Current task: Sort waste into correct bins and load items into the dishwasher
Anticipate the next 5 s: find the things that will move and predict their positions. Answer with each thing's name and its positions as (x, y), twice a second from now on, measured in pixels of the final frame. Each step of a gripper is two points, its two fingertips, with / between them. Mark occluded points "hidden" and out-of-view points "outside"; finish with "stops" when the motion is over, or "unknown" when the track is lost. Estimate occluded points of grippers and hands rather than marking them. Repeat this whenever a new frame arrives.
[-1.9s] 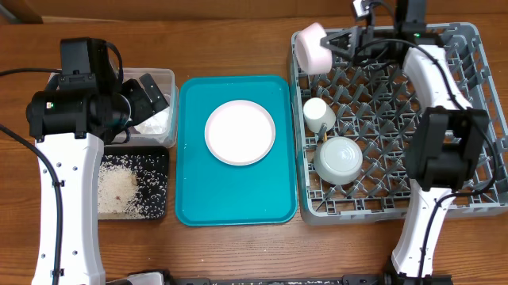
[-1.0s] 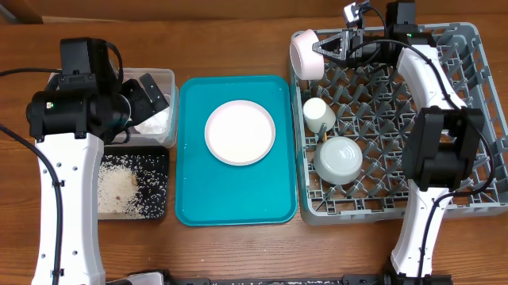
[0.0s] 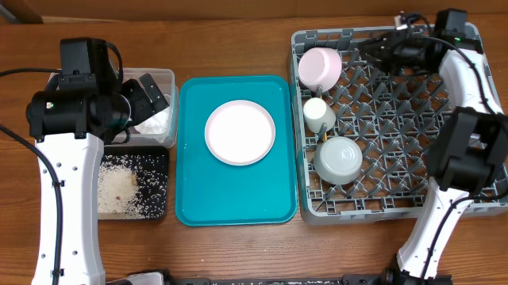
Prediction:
pale pink plate: (240, 132) (240, 132) (240, 132) (240, 132) (240, 133) (240, 135) (249, 140) (262, 111) (336, 66) (362, 73) (359, 75)
robot's right gripper: (360, 48)/(361, 53) (318, 47)/(326, 49) (208, 133)/(219, 125) (216, 149)/(227, 143) (219, 155)/(229, 149) (211, 167)/(221, 161) (223, 164)/(223, 164) (224, 120)/(224, 120) (337, 50)/(337, 50) (361, 62)/(361, 63) (357, 64)/(357, 64)

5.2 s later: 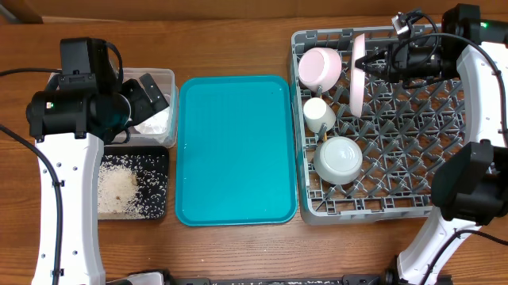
pale pink plate: (358, 75) (358, 84) (358, 93) (352, 99) stops
robot's right gripper: (356, 65)/(356, 65) (356, 65)/(356, 65) (363, 81)/(368, 83) (371, 48)/(397, 57) (378, 55)/(413, 60) (378, 55)/(414, 60) (379, 55)/(414, 60) (400, 51)/(436, 59) outside (506, 88)/outside (424, 143)/(493, 118)

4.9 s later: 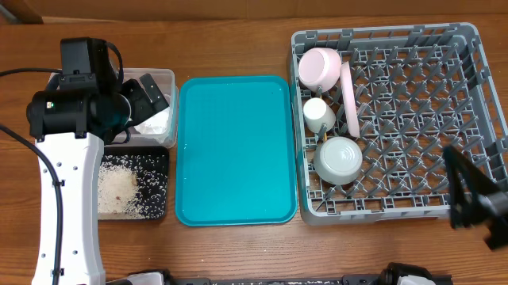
robot's left gripper: (123, 122)/(161, 98) (123, 122)/(161, 98) (123, 122)/(161, 98) (123, 122)/(161, 98) (123, 122)/(161, 98) (123, 122)/(161, 98) (123, 122)/(161, 98) (123, 122)/(161, 98) (110, 124)/(152, 99) (120, 196)/(159, 175) (132, 157)/(161, 149)
robot's right gripper: (439, 145)/outside (390, 127)/(450, 97) (349, 147)/(394, 118) (338, 167)/(380, 138) (339, 172)/(380, 150) (345, 172)/(386, 156) (356, 165)/(397, 158) stops

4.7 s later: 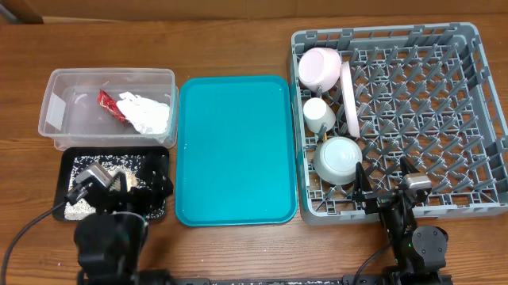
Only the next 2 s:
robot's left gripper: (124, 172)/(156, 153) (139, 163)/(167, 156) (141, 168)/(181, 167) stops

